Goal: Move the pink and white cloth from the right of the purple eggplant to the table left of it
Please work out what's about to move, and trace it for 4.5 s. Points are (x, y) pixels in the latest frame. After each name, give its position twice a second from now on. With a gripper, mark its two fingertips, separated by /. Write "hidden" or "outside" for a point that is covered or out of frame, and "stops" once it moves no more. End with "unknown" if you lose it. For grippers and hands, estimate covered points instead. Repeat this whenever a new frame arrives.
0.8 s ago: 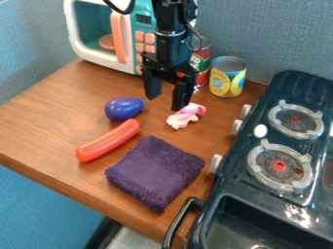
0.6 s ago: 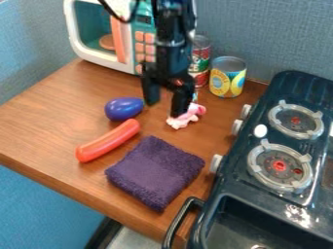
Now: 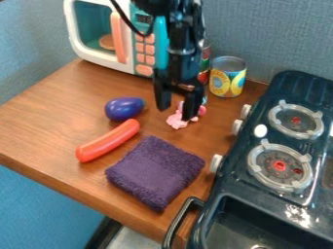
pink and white cloth: (185, 115) (183, 113) (170, 102) (158, 91) (118, 84) (73, 79) (68, 85) (72, 93) stops
black robot gripper: (163, 109)/(188, 119) (168, 116)/(191, 126) (157, 106)/(176, 114) (147, 95)/(161, 101) (108, 88)/(121, 94) (62, 83)/(75, 88) (57, 91)/(72, 94) (59, 99)/(80, 101) (53, 84)/(79, 89) (61, 89)/(87, 96)

